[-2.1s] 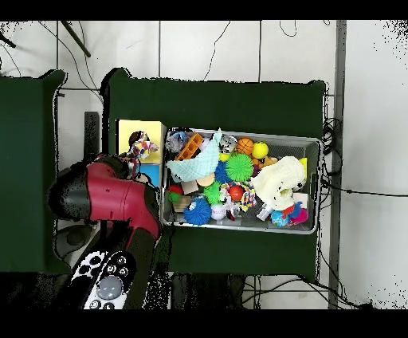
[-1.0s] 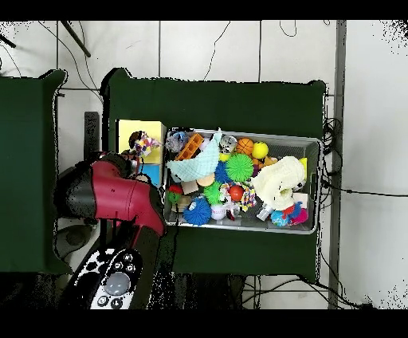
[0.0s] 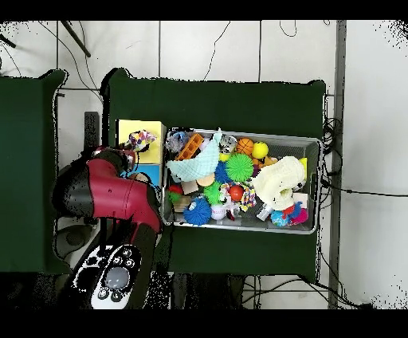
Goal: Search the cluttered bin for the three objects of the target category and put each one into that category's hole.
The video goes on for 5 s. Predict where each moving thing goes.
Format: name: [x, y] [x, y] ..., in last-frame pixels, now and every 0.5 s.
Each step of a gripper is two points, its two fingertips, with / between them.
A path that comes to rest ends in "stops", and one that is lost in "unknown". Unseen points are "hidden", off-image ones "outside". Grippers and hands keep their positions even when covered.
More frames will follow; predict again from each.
gripper: [128, 145]/[128, 145] [125, 144]/[125, 144] [125, 140]/[125, 140] [129, 133]/[129, 133] [132, 133]/[132, 133] [134, 137]/[134, 137] [134, 140]/[134, 140] [137, 144]/[137, 144] [143, 143]/[143, 143] [143, 146]/[143, 146] [138, 147]/[138, 147]

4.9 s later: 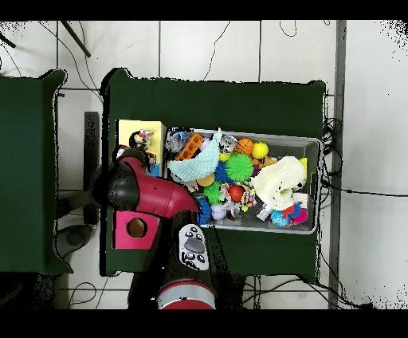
gripper: [140, 146]/[140, 146] [135, 146]/[135, 146] [135, 146]/[135, 146] [132, 142]/[143, 145] [129, 143]/[142, 146] [129, 143]/[142, 146] [129, 144]/[142, 147] [123, 147]/[136, 150] [122, 153]/[135, 155] [138, 149]/[151, 153] [166, 139]/[179, 143]

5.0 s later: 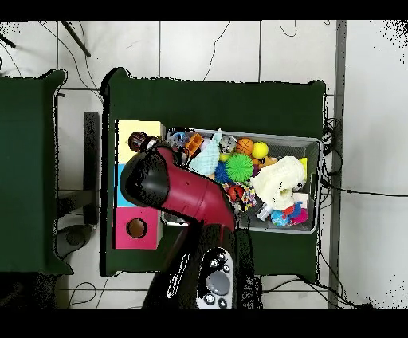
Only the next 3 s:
gripper: [166, 139]/[179, 143] [171, 145]/[186, 150] [172, 150]/[189, 156] [198, 139]/[216, 146] [260, 145]/[276, 154] [284, 151]/[298, 159] [268, 165]/[280, 171]

